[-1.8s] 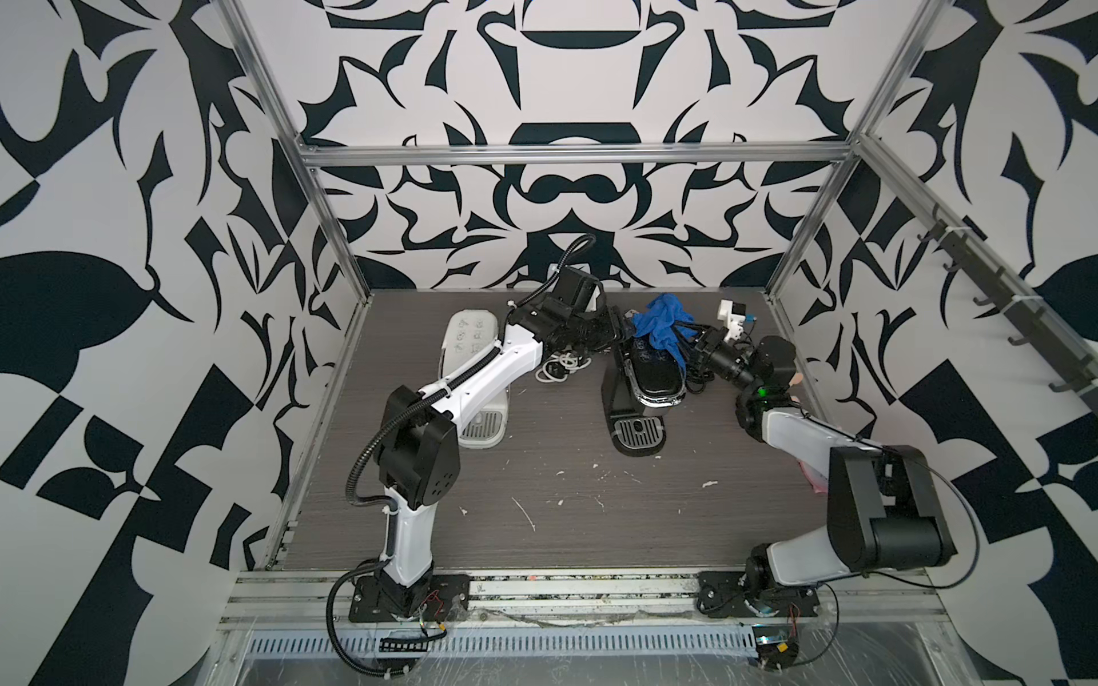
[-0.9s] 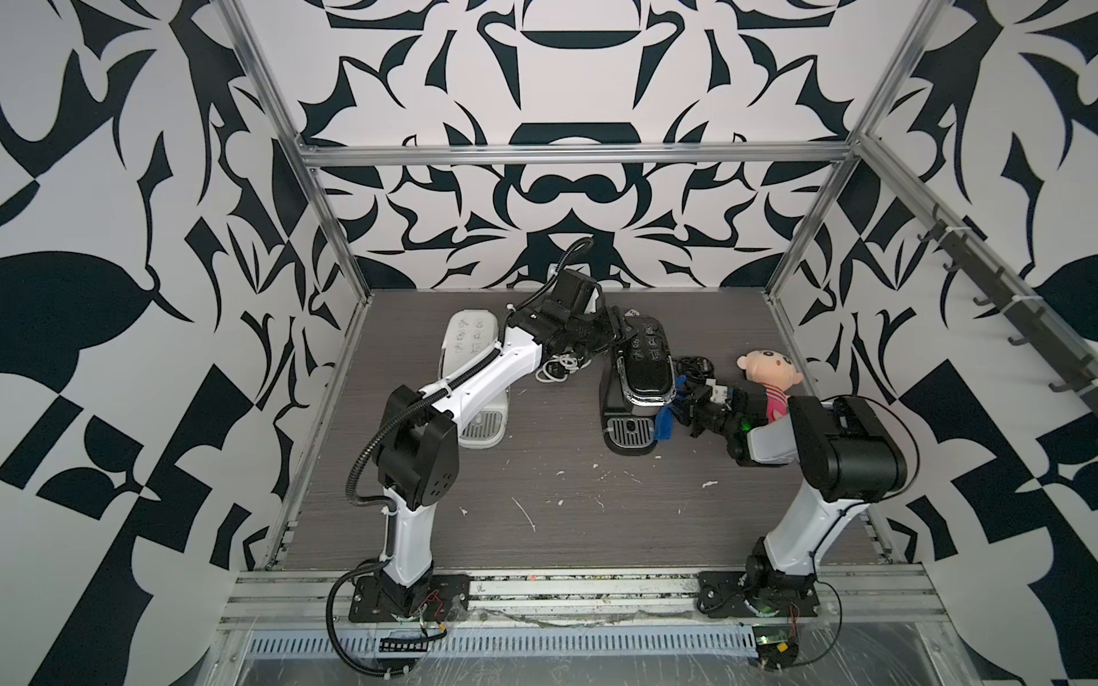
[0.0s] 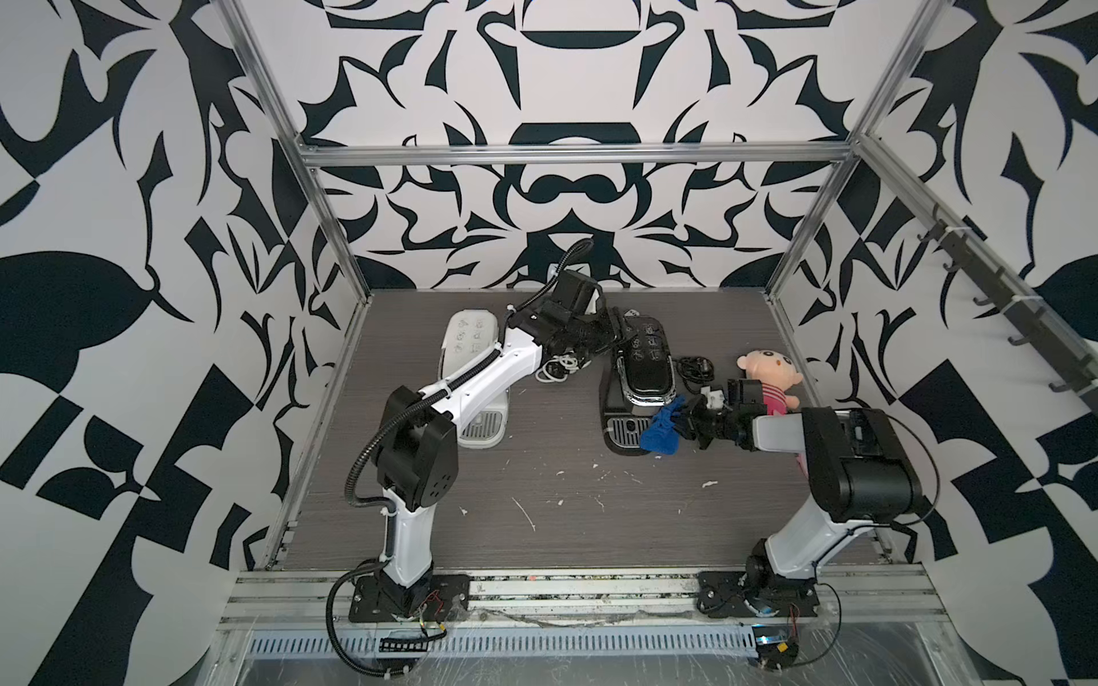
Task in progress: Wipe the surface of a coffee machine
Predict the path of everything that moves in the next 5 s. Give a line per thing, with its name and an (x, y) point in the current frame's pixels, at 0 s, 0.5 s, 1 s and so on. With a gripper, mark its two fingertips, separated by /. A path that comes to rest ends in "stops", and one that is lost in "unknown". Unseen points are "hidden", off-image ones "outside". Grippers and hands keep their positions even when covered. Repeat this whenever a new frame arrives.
blue cloth: (662, 427) (681, 364) (688, 353) (676, 351) (651, 385) (637, 345) (636, 353) (631, 348) (626, 342) (592, 317) (586, 324)
left gripper: (623, 324)/(618, 341) (623, 324)/(618, 341) (623, 324)/(618, 341) (623, 324)/(618, 341) (624, 323)/(619, 340) (639, 307)/(634, 329) (653, 359)/(652, 367) (646, 361)/(644, 368) (634, 346)/(632, 352) (598, 317)/(597, 324) (591, 320)/(591, 327)
right gripper: (671, 415)/(671, 422) (686, 358)/(684, 365) (692, 347)/(690, 352) (679, 346)/(678, 351) (656, 381)/(656, 388) (645, 341)/(644, 347) (650, 341)/(648, 350) (647, 337)/(645, 351) (644, 330)/(640, 348) (656, 328)/(652, 343) (662, 336)/(661, 350)

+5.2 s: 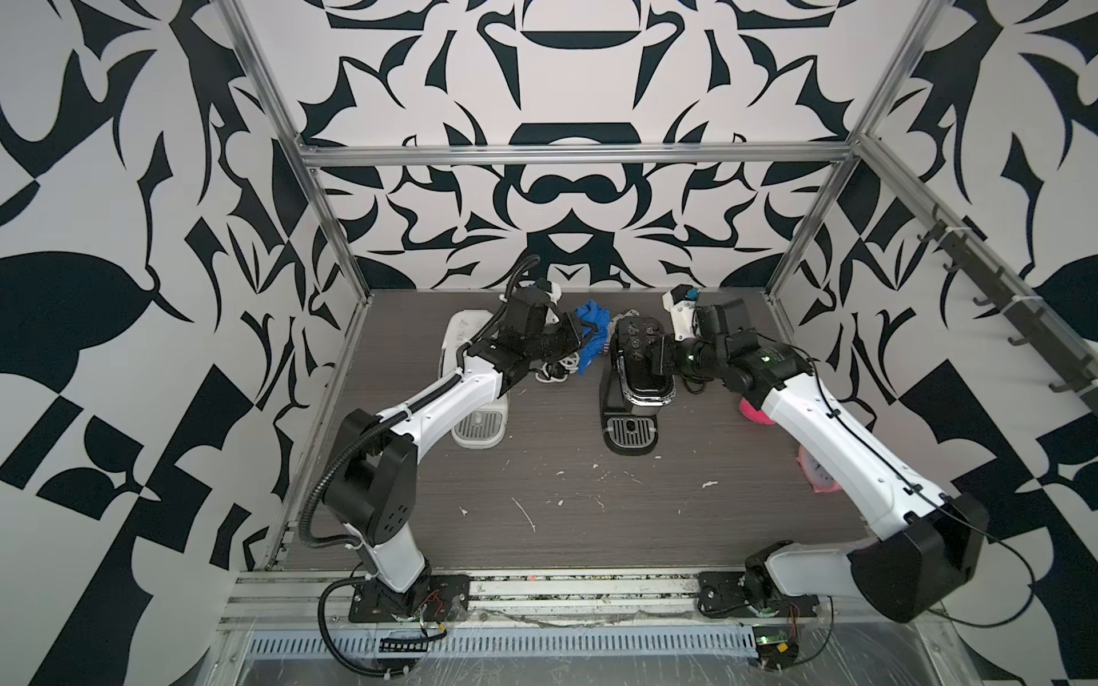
blue cloth: (590, 333) (598, 343) (604, 356) (601, 390) (600, 375) (600, 382) (600, 370) (605, 355) (602, 387) (606, 365) (605, 371)
left gripper: (595, 328)/(595, 334) (601, 338)/(601, 345) (605, 350)/(605, 357) (601, 380)/(601, 387) (604, 363)/(604, 370) (602, 370)/(602, 377) (604, 361)/(604, 367) (608, 349)/(608, 356) (604, 377)/(604, 383) (608, 355)/(608, 362) (607, 362)/(607, 369)
right gripper: (662, 340)/(662, 355) (659, 340)/(659, 356) (657, 341)/(657, 357) (659, 343)/(659, 358) (664, 348)/(664, 365) (666, 357)/(666, 376) stops

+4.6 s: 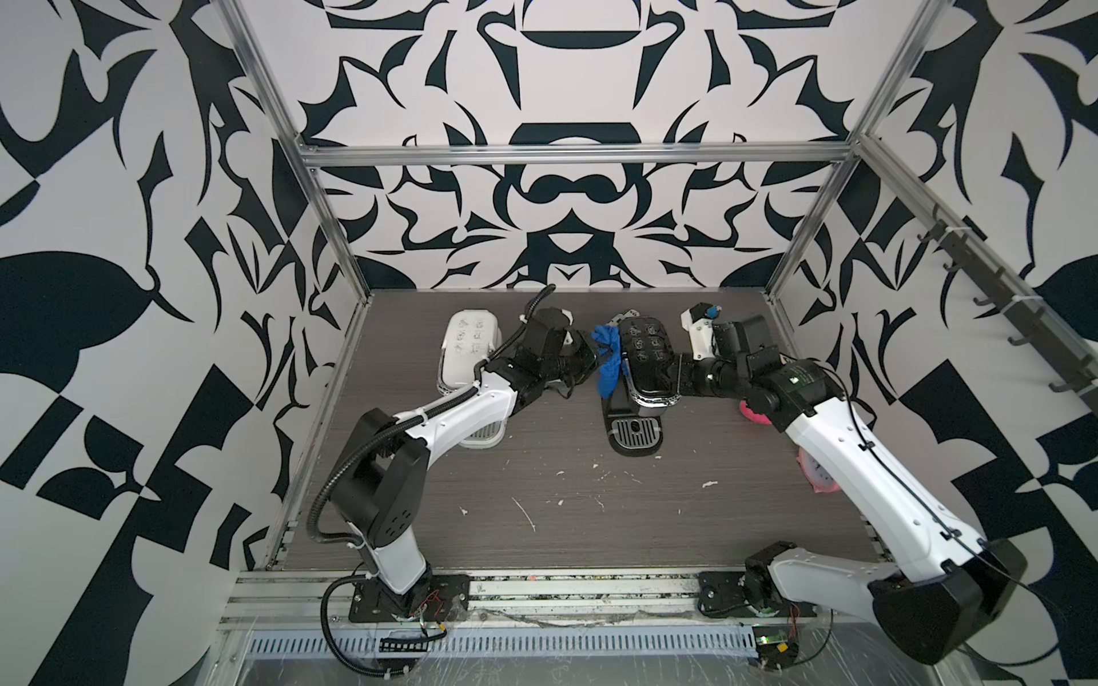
blue cloth: (607, 357) (604, 375) (601, 392) (595, 396) (609, 365) (604, 359) (605, 347) (610, 337) (606, 366) (603, 372) (598, 376)
left gripper: (609, 348)/(609, 355) (607, 365)/(607, 372) (605, 382)/(605, 389) (599, 384)/(599, 391) (612, 357)/(612, 364) (610, 351)/(610, 358) (612, 339)/(612, 346) (617, 325)/(617, 332) (607, 356)/(607, 362) (601, 364)/(601, 371) (600, 367)/(600, 374)

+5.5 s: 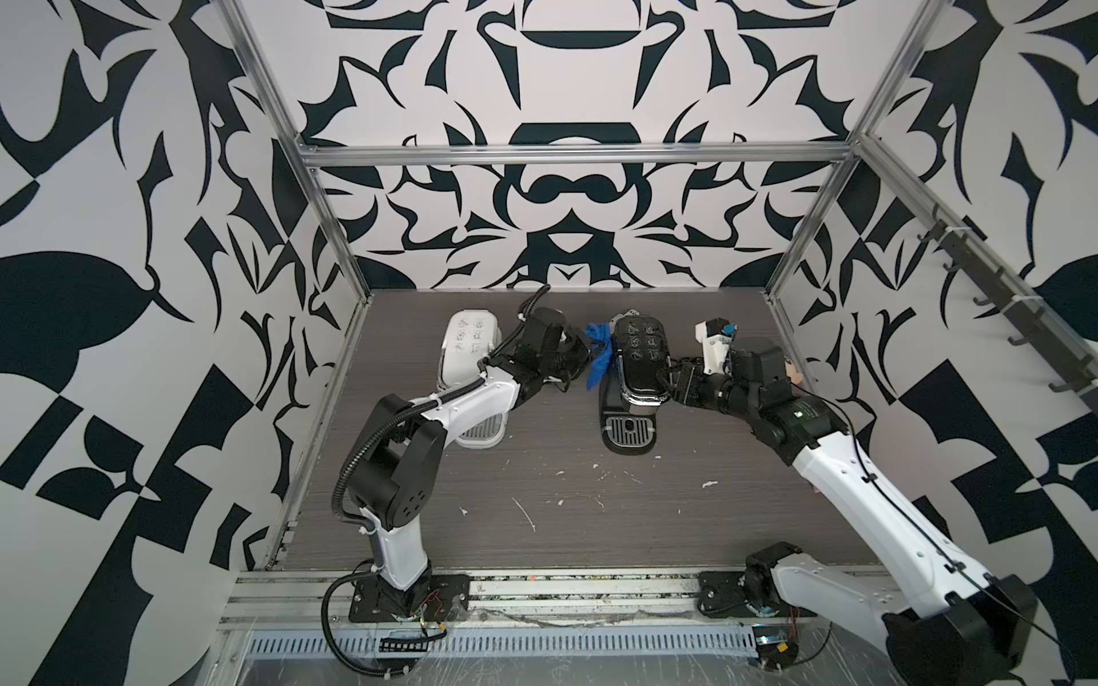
blue cloth: (597, 352) (588, 406) (592, 352) (603, 358) (607, 394) (608, 423) (606, 413) (599, 395) (597, 385) (599, 391) (600, 403)
left gripper: (602, 345)/(602, 352) (592, 396)/(592, 403) (595, 346)/(595, 353) (607, 351)/(608, 358) (611, 388)/(613, 395) (613, 419)/(615, 426) (607, 412)/(611, 418) (600, 394)/(604, 400) (597, 384)/(602, 389) (599, 387)/(604, 392) (599, 398)/(603, 404)

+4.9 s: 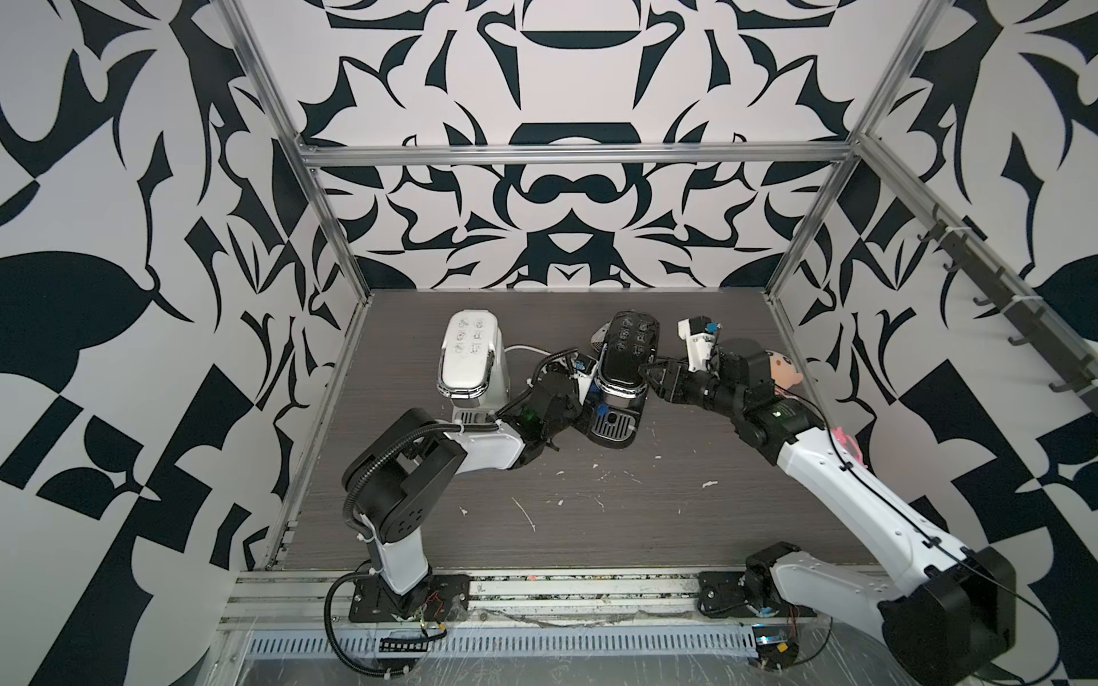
blue cloth: (600, 400) (599, 412) (590, 401) (572, 372) (575, 352) (603, 363) (623, 381) (620, 389) (618, 373) (687, 353) (707, 379)
left gripper: (599, 394)/(604, 400) (599, 408)/(602, 415) (589, 400)/(595, 407) (571, 376)/(576, 382) (574, 363)/(578, 368) (603, 375)/(605, 380) (623, 390)/(623, 396) (620, 397)/(620, 404) (623, 393)/(624, 405) (597, 362)/(607, 370) (591, 350)/(594, 366)
right gripper: (642, 362)/(640, 379) (643, 362)/(642, 379) (646, 365)/(644, 381) (665, 387)/(665, 400) (671, 391)/(670, 402) (658, 377)/(656, 388) (635, 377)/(632, 388) (623, 387)/(621, 394) (621, 367)/(619, 374) (693, 343)/(691, 348) (709, 365)/(707, 371)

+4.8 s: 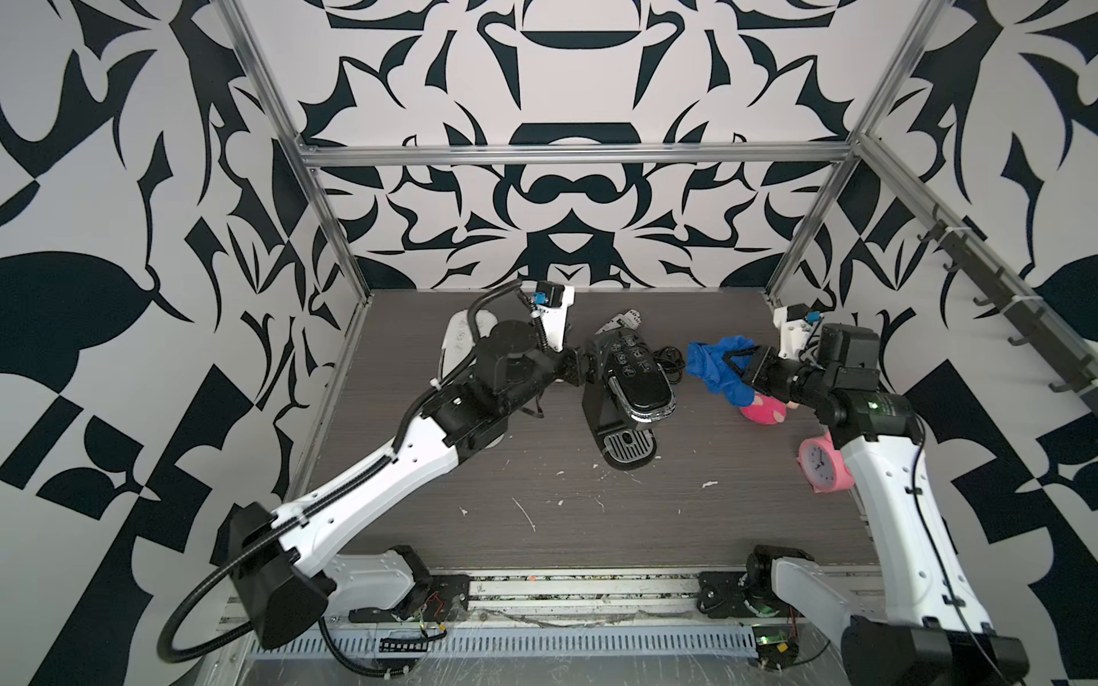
blue cloth: (722, 367) (684, 398) (658, 416) (640, 427) (628, 434) (612, 433) (610, 437) (615, 441) (626, 439) (639, 439) (643, 441)
right gripper: (724, 353)/(722, 358) (686, 383)/(684, 389) (664, 402)/(663, 409) (653, 416)/(652, 423) (644, 424)/(642, 430) (630, 432)/(628, 438) (628, 438)/(626, 445) (632, 440)/(631, 447) (642, 434)/(640, 440) (652, 428)/(650, 435) (654, 430)/(652, 437)

